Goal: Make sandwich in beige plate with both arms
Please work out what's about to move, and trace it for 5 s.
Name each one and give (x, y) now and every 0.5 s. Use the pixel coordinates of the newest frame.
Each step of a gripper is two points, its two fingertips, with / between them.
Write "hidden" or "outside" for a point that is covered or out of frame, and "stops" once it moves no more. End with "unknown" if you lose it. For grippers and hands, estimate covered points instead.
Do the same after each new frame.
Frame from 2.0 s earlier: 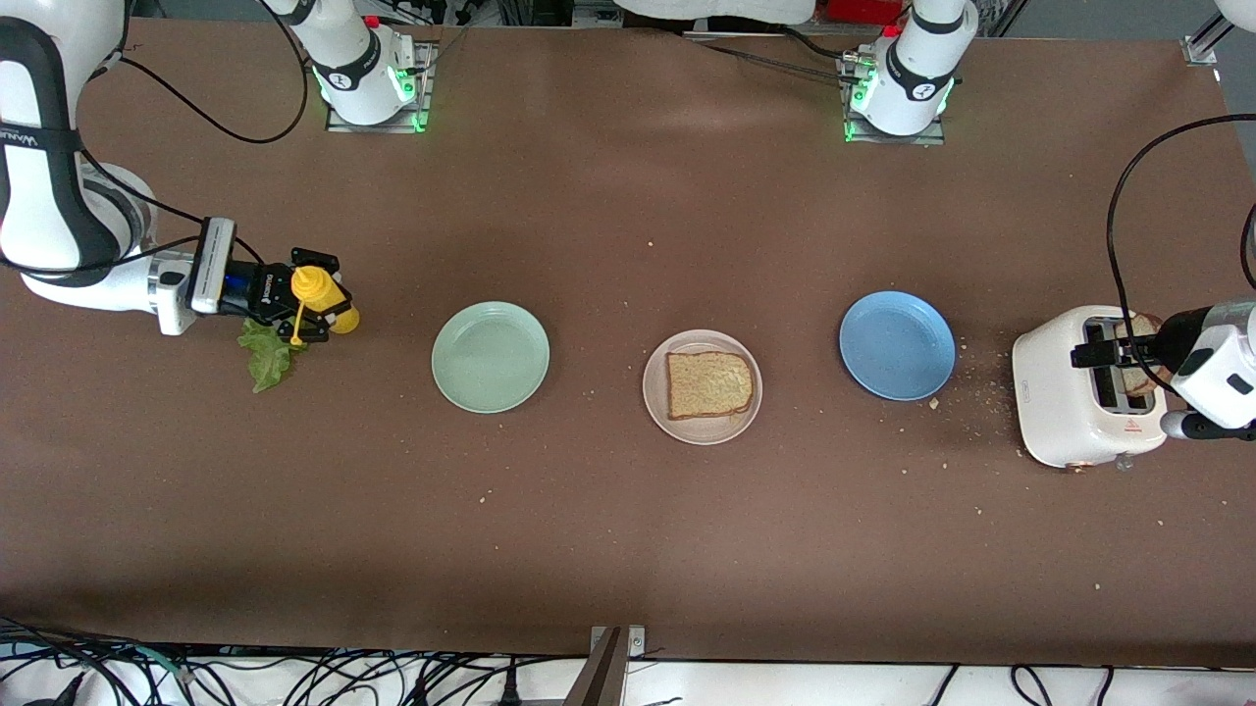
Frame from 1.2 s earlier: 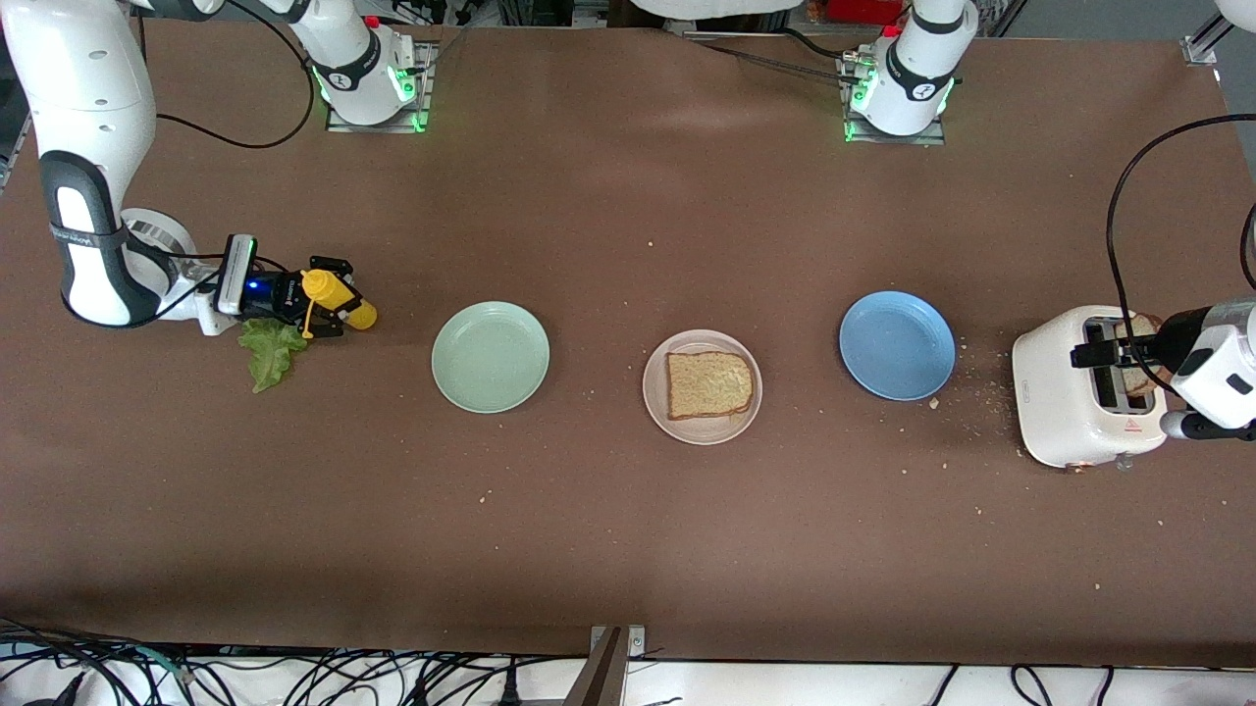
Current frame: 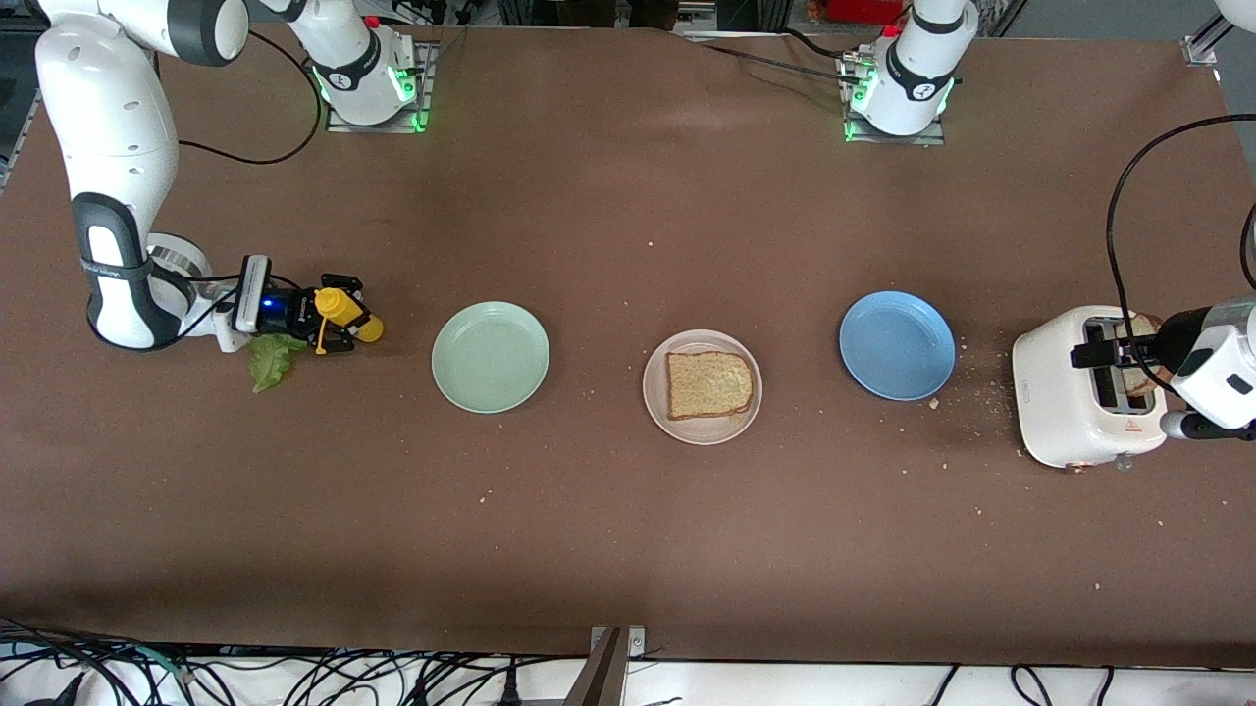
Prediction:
robot's right gripper: (378, 315)/(378, 310) (377, 321)/(379, 307) (366, 328)/(371, 299) (356, 337)/(364, 290) (332, 338)/(342, 289) (286, 333)/(294, 283) (217, 355)/(219, 300) (149, 363)/(152, 299) (99, 357)/(113, 294) (95, 336)/(118, 289) (97, 318)/(140, 287)

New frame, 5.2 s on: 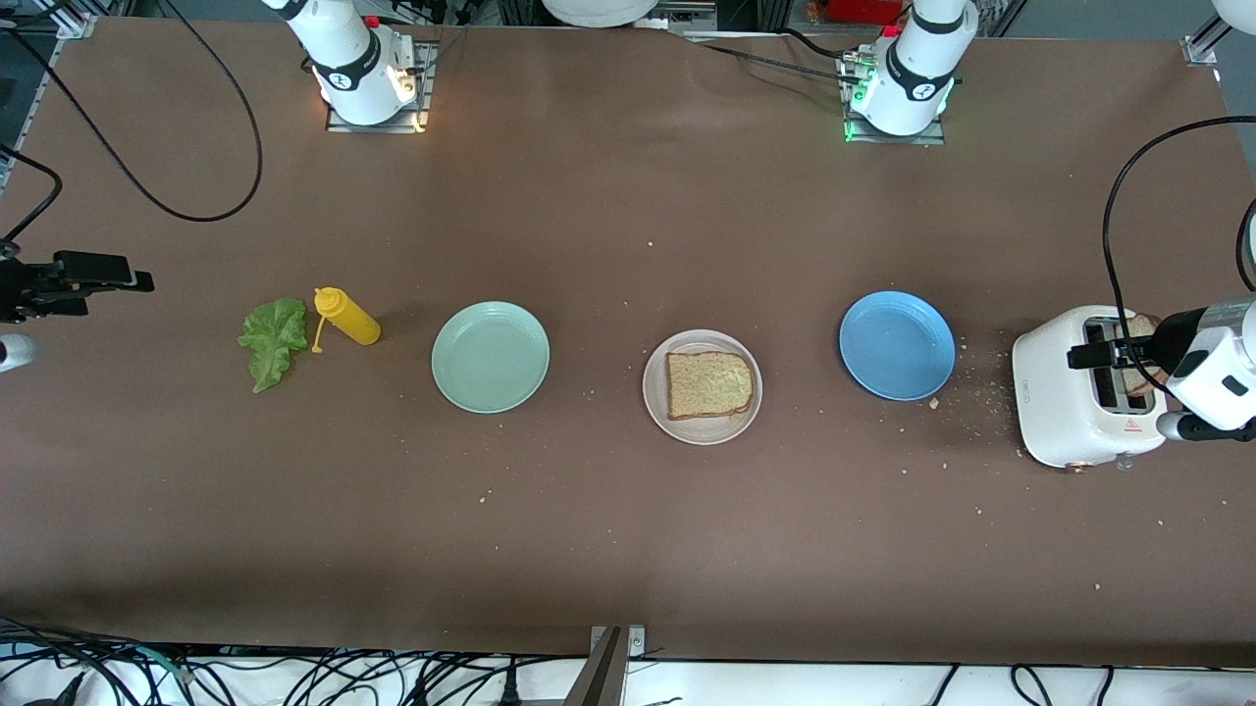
green lettuce leaf: (273, 341) (273, 341) (273, 341) (273, 341) (277, 341) (281, 340) (282, 339) (258, 338) (270, 333) (367, 324) (510, 324)
robot's left gripper: (1071, 358)/(1140, 354) (1071, 358)/(1140, 354) (1071, 358)/(1140, 354) (1071, 358)/(1140, 354) (1085, 357)/(1156, 351) (1102, 357)/(1170, 348) (1124, 343)/(1191, 336) (1136, 341)/(1203, 336) (1135, 342)/(1203, 336) (1132, 350)/(1198, 345) (1126, 361)/(1172, 358)
robot's right gripper: (88, 303)/(150, 282) (134, 304)/(199, 305) (197, 310)/(254, 320) (246, 318)/(296, 327) (229, 317)/(277, 327) (255, 325)/(280, 330) (266, 330)/(271, 330) (238, 328)/(241, 328) (235, 319)/(238, 319) (334, 312)/(337, 312) (535, 306)/(538, 305)

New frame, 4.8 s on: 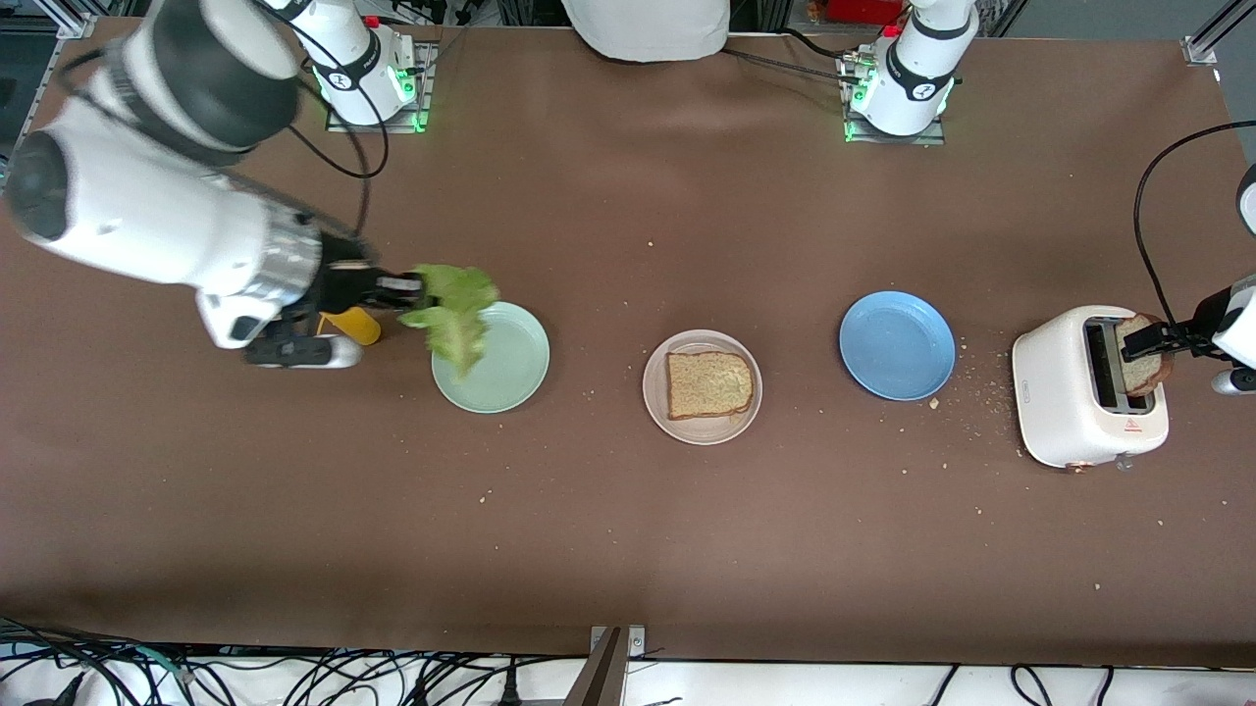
green lettuce leaf: (453, 316) (571, 332) (688, 349) (710, 364) (704, 377) (698, 391) (698, 396) (700, 398) (704, 400) (710, 417) (710, 418)
slice of bread: (1144, 355) (1156, 356) (1167, 357) (1115, 352) (1045, 347) (974, 341) (927, 341) (887, 343) (879, 343) (872, 347) (815, 360)
robot's left gripper: (1126, 356)/(1190, 351) (1131, 363)/(1150, 362) (1176, 368)/(1185, 367) (1238, 332)/(1245, 331) (1135, 321)/(1140, 321) (996, 342)/(999, 343) (902, 351)/(904, 352) (893, 352)/(895, 354) (893, 353)/(895, 355) (885, 356)/(886, 357) (838, 358)/(839, 359)
robot's right gripper: (435, 308)/(439, 308) (608, 327)/(611, 326) (681, 348)/(684, 348) (693, 345)/(696, 345) (674, 372)/(677, 372) (679, 383)/(681, 384) (694, 380)/(696, 382) (693, 385)/(695, 387) (694, 379)/(698, 385) (683, 364)/(704, 397) (648, 351)/(679, 389)

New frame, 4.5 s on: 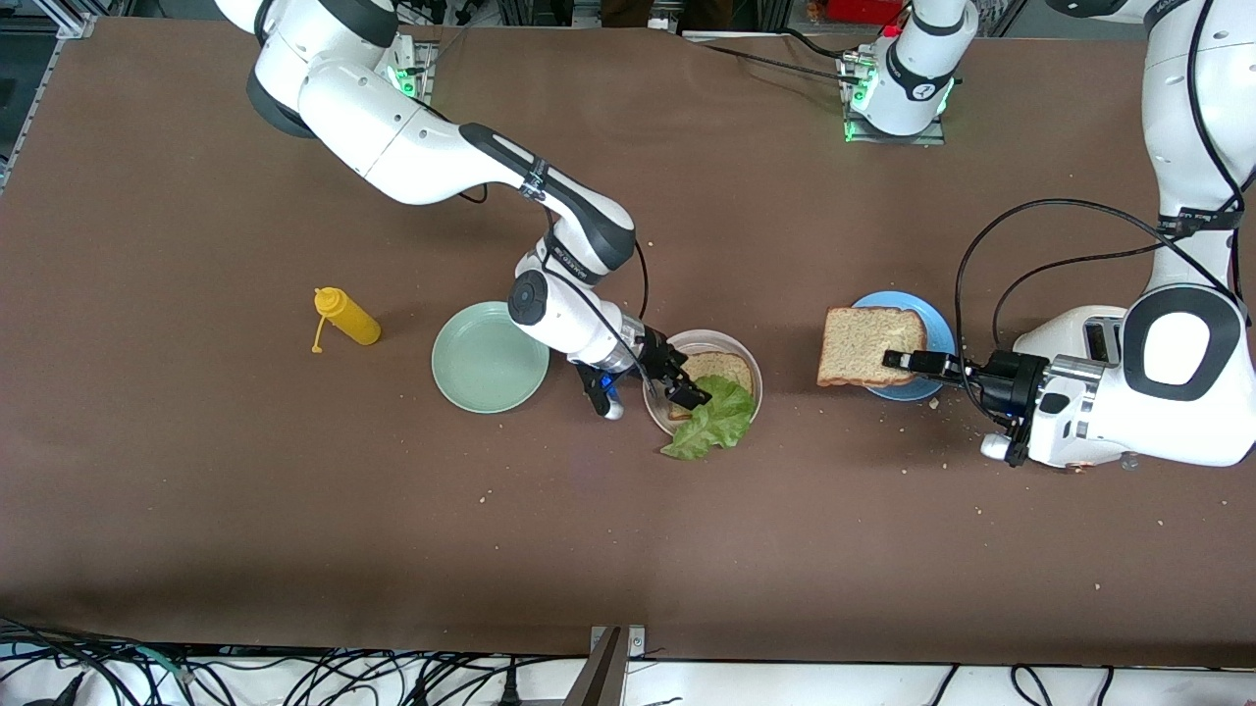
slice of bread: (871, 347) (813, 361) (754, 375) (719, 390) stops
robot's left gripper: (884, 356)/(886, 357) (833, 358)/(834, 359) (750, 384)/(752, 385) (730, 400)/(732, 400) (719, 399)/(728, 401) (753, 421)/(779, 422) (815, 444)/(846, 438) (954, 409)/(1006, 406) (1016, 351)/(1083, 350) (1032, 332)/(1103, 326) (1050, 262)/(1127, 255)
robot's right gripper: (683, 363)/(705, 398) (643, 350)/(675, 389) (470, 332)/(517, 363) (269, 348)/(325, 354) (163, 371)/(236, 370) (158, 362)/(231, 363) (155, 361)/(228, 368) (139, 360)/(213, 368) stops

